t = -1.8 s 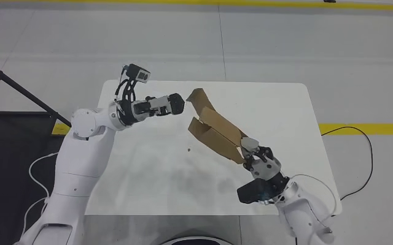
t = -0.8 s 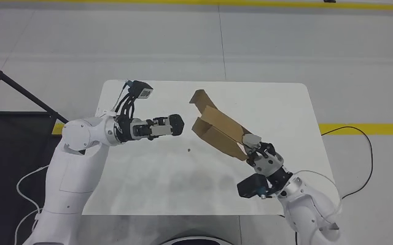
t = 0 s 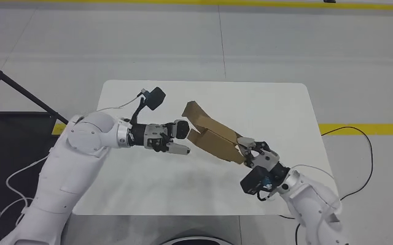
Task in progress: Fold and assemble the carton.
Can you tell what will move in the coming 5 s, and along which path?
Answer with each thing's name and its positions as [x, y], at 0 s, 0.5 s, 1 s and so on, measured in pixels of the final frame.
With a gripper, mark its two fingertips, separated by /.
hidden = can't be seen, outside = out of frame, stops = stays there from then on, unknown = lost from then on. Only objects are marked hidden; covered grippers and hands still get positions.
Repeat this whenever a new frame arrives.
brown cardboard carton: [214, 135] [212, 138] [210, 140] [207, 142] [204, 143] [202, 144] [201, 145] [200, 145] [203, 138] [206, 134] [209, 132]
robot's left gripper: [188, 127]/[187, 153] [183, 130]/[180, 157] [183, 131]/[180, 157] [186, 132]/[184, 162] [190, 139]/[184, 174] [195, 141]/[190, 170] [199, 146]/[196, 162] [199, 153]/[199, 153] [199, 141]/[199, 142] [197, 132]/[197, 132] [199, 132]/[199, 132]
robot's right gripper: [235, 138]/[236, 138] [230, 143]/[230, 143] [231, 142]/[231, 142] [228, 143]/[228, 143] [225, 143]/[226, 142] [223, 144]/[223, 144] [222, 145]/[223, 144] [223, 144]/[223, 143] [232, 154]/[265, 124] [227, 165]/[259, 132] [217, 159]/[249, 126]

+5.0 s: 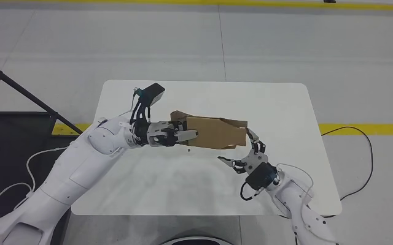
brown cardboard carton: [209, 132] [208, 133] [212, 137] [217, 141] [219, 141] [221, 142] [223, 143] [222, 141] [211, 137] [204, 134] [204, 133]
robot's left gripper: [199, 132]/[199, 132] [199, 134]/[199, 134] [202, 138]/[202, 138] [206, 141]/[206, 142] [208, 146]/[208, 146] [211, 152]/[211, 152] [212, 154]/[212, 154] [211, 151]/[211, 151] [201, 139]/[200, 139] [192, 136]/[192, 136] [191, 133]/[191, 133]
robot's right gripper: [217, 159]/[249, 126] [216, 160]/[247, 127] [212, 157]/[239, 124] [215, 155]/[242, 122] [217, 153]/[245, 121] [219, 152]/[248, 120] [219, 152]/[249, 119] [219, 153]/[249, 119] [222, 157]/[250, 122] [230, 162]/[259, 125] [241, 161]/[272, 124]

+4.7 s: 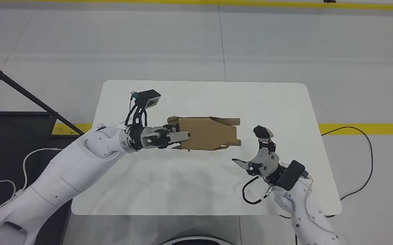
brown cardboard carton: [203, 133] [204, 133] [205, 132] [203, 130] [204, 132] [205, 133] [206, 135] [206, 135] [206, 135] [203, 131] [200, 126]
robot's left gripper: [191, 133]/[191, 133] [191, 133]/[191, 133] [194, 134]/[193, 134] [191, 131]/[191, 131] [194, 135]/[194, 135] [195, 132]/[194, 132] [199, 135]/[199, 136] [201, 136]/[201, 136] [203, 136]/[203, 137] [193, 129]/[193, 130] [191, 128]/[191, 129]
robot's right gripper: [232, 162]/[261, 125] [242, 160]/[273, 124] [252, 170]/[277, 127] [252, 172]/[270, 126] [244, 169]/[255, 123] [250, 177]/[250, 127] [249, 178]/[248, 126] [246, 193]/[242, 132] [229, 202]/[225, 140] [239, 193]/[237, 135] [237, 188]/[236, 134]

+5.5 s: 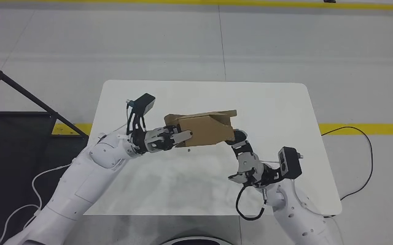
brown cardboard carton: [200, 129] [201, 130] [202, 131] [203, 132] [204, 133] [204, 134] [204, 135] [206, 139] stops
robot's left gripper: [193, 132]/[193, 132] [194, 134]/[194, 134] [194, 134]/[194, 135] [194, 134]/[194, 135] [197, 136]/[197, 136] [197, 135]/[197, 136] [196, 136]/[196, 136] [198, 140]/[198, 140] stops
robot's right gripper: [232, 180]/[231, 130] [232, 179]/[231, 130] [230, 180]/[229, 131] [228, 179]/[229, 130] [225, 180]/[225, 131] [220, 182]/[220, 132] [242, 174]/[244, 125] [259, 160]/[259, 110] [245, 164]/[241, 113] [242, 173]/[236, 121] [236, 180]/[229, 128]

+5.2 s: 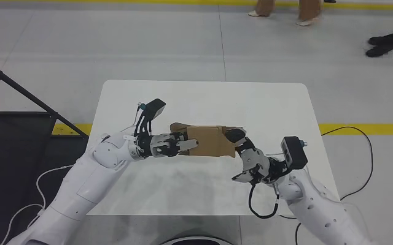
robot's right gripper: [236, 181]/[229, 129] [233, 176]/[227, 128] [242, 172]/[238, 123] [242, 170]/[238, 120] [227, 177]/[223, 127] [239, 174]/[236, 124] [247, 179]/[243, 128] [235, 185]/[231, 135] [228, 183]/[223, 134] [250, 176]/[245, 128] [269, 172]/[265, 126]

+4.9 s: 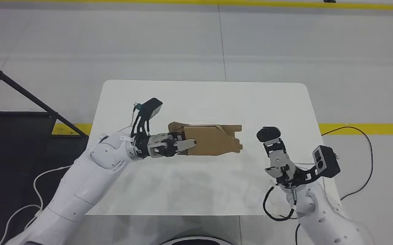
robot's right gripper: [270, 171]/[265, 126] [267, 169]/[260, 127] [264, 156]/[252, 124] [255, 157]/[242, 127] [251, 163]/[233, 131] [243, 167]/[226, 134] [240, 165]/[224, 132] [252, 164]/[236, 129] [242, 180]/[222, 147] [238, 180]/[216, 148] [239, 177]/[217, 146]

